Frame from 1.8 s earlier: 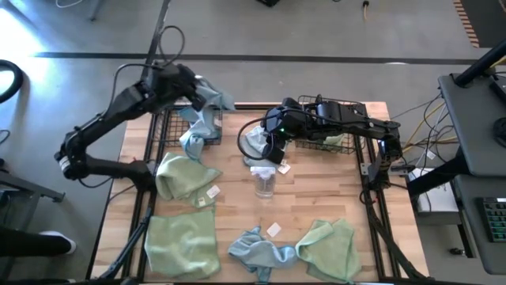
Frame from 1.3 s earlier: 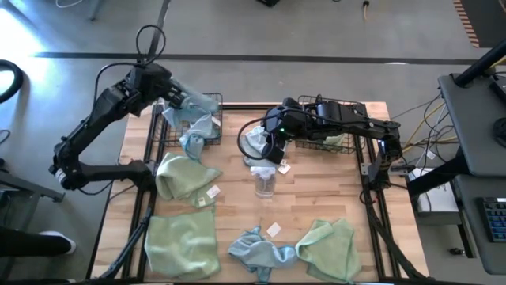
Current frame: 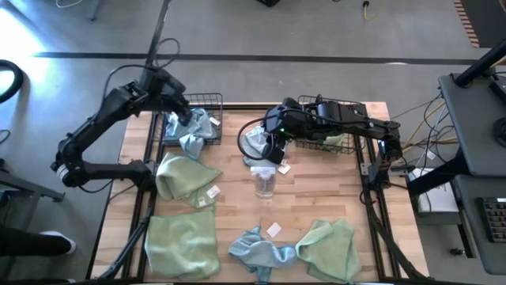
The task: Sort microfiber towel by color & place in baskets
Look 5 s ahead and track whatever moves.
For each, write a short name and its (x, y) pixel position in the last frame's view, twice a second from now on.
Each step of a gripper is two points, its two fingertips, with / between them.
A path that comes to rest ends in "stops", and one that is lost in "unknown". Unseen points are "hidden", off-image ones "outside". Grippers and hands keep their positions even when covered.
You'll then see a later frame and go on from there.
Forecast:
robot's left gripper: (190, 103)/(193, 106) (225, 120)/(227, 123) (245, 125)/(247, 128) (254, 130)/(256, 133) (265, 136)/(266, 139) (261, 132)/(263, 135) (253, 134)/(254, 138) (251, 136)/(254, 140) (252, 136)/(252, 137) (250, 139)/(250, 139) (255, 127)/(255, 127)

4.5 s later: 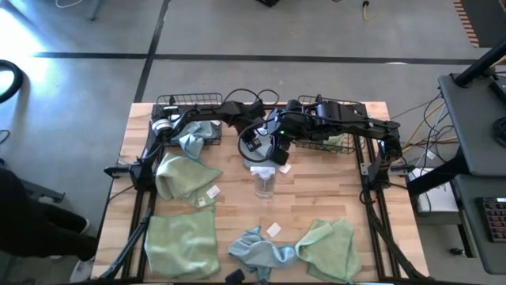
pale blue microfiber towel: (259, 149) (256, 147) (246, 129) (228, 107) (212, 112) (197, 118) stops
robot's left gripper: (250, 139)/(250, 139) (255, 127)/(255, 127) (241, 109)/(241, 109) (217, 88)/(217, 88) (192, 78)/(192, 78) (179, 104)/(179, 104) (175, 107)/(179, 112) (170, 136)/(174, 141) (166, 155)/(170, 159) (167, 160)/(171, 164) (170, 160)/(173, 164)

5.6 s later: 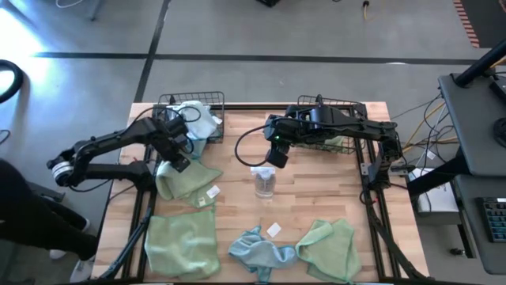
green microfiber towel: (186, 180) (186, 180) (186, 180) (186, 180) (186, 180) (186, 181) (188, 181) (191, 180) (195, 179) (205, 171) (226, 153)
robot's left gripper: (177, 162)/(181, 166) (183, 170)/(187, 174) (186, 173)/(189, 177) (188, 183)/(190, 188) (188, 185)/(191, 190) (190, 189)/(192, 194) (191, 189)/(193, 193) (199, 189)/(199, 190) (198, 189)/(198, 189) (213, 169)/(213, 169) (221, 141)/(221, 141)

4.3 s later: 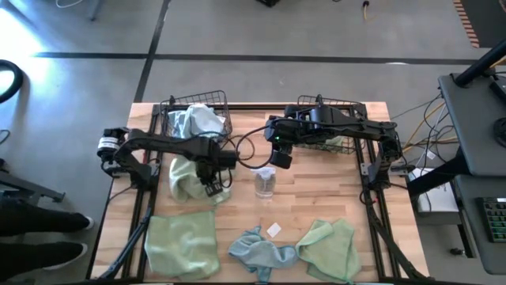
green microfiber towel: (197, 178) (218, 161) (231, 144) (217, 136) (222, 138) (226, 140) (226, 141) (224, 141) (222, 141) (223, 142) (229, 140)
robot's left gripper: (207, 180)/(207, 180) (218, 153)/(218, 153) (220, 122)/(220, 122) (216, 108)/(216, 108) (219, 112)/(219, 112) (220, 113)/(220, 113) (225, 119)/(225, 119) (226, 121)/(226, 121) (226, 121)/(226, 121) (226, 120)/(226, 122) (223, 119)/(225, 126)
robot's right gripper: (275, 142)/(277, 135) (274, 142)/(276, 134) (258, 137)/(260, 129) (238, 126)/(240, 118) (233, 125)/(235, 116) (231, 121)/(233, 112) (230, 119)/(232, 111) (230, 119)/(232, 111) (231, 115)/(231, 115) stops

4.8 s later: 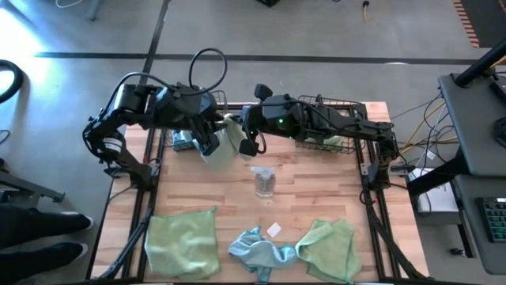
green microfiber towel: (224, 142) (238, 137) (252, 132) (273, 126) (301, 120) (322, 109) (330, 117) (329, 121) (328, 126) (328, 129) (329, 131)
robot's left gripper: (224, 120)/(226, 125) (223, 119)/(225, 127) (216, 121)/(218, 129) (207, 117)/(210, 125) (191, 114)/(194, 121) (185, 123)/(188, 130) (181, 123)/(184, 130) (177, 117)/(180, 124) (176, 116)/(179, 123) stops
robot's right gripper: (231, 115)/(231, 115) (232, 116)/(232, 116) (250, 111)/(250, 111) (289, 98)/(289, 98) (321, 92)/(321, 92) (346, 71)/(346, 71) (350, 81)/(350, 81) (351, 104)/(351, 104) (350, 116)/(350, 116) (349, 115)/(351, 114) (345, 113)/(352, 109)

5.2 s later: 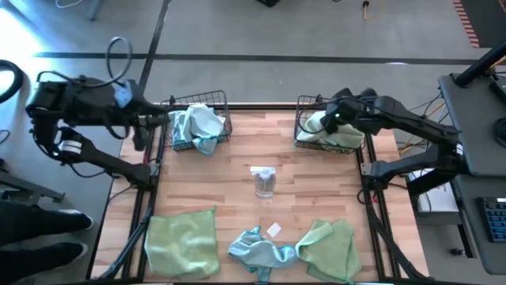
robot's left gripper: (167, 112)/(170, 120) (165, 118)/(167, 125) (177, 140)/(178, 146) (186, 156)/(187, 160) (201, 165)/(200, 168) (207, 171)/(207, 175) (201, 177)/(200, 183) (190, 185)/(187, 191) stops
robot's right gripper: (335, 107)/(341, 103) (326, 109)/(332, 105) (313, 129)/(317, 124) (314, 144)/(317, 140) (327, 165)/(330, 161) (333, 185)/(336, 180) (333, 209)/(337, 204) (327, 233)/(332, 228) (328, 244)/(332, 237) stops

